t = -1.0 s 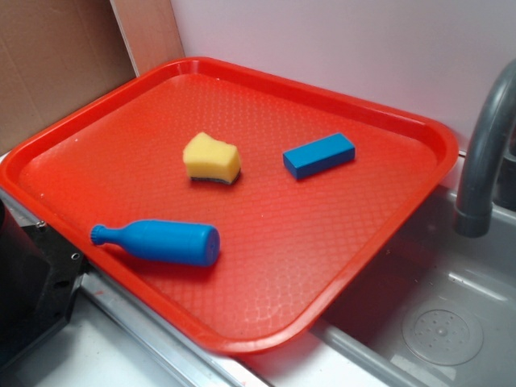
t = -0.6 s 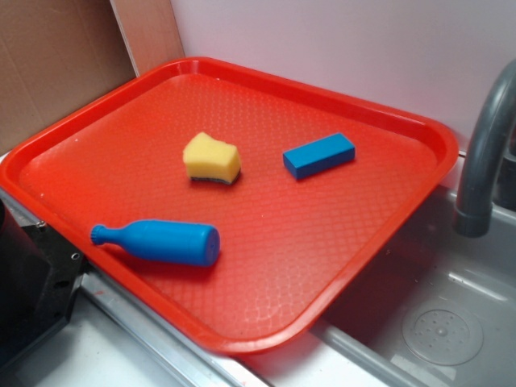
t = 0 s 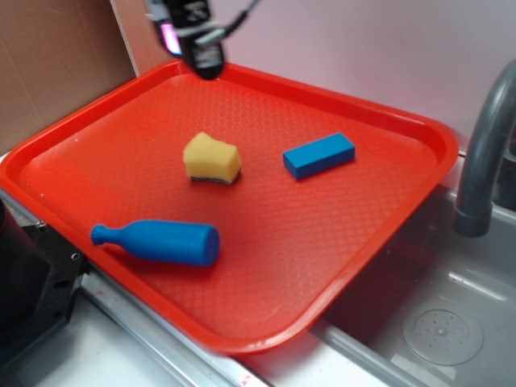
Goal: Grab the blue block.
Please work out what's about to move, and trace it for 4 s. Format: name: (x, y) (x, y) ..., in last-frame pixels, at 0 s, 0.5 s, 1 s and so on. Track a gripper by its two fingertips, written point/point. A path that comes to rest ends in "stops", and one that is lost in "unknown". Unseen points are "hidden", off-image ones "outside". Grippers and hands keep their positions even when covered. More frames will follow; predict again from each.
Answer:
blue rectangular block: (319, 156) (317, 156) (303, 158) (290, 160) (277, 162) (207, 77) (142, 25) (106, 25) (83, 30)
robot's right gripper: (201, 64)/(224, 81) (276, 100)/(309, 124) (295, 136)/(325, 166) (299, 150)/(327, 181) (277, 155)/(297, 179) (196, 77)/(219, 95) (129, 32)/(161, 39) (84, 38)/(116, 39) (78, 40)/(110, 44)

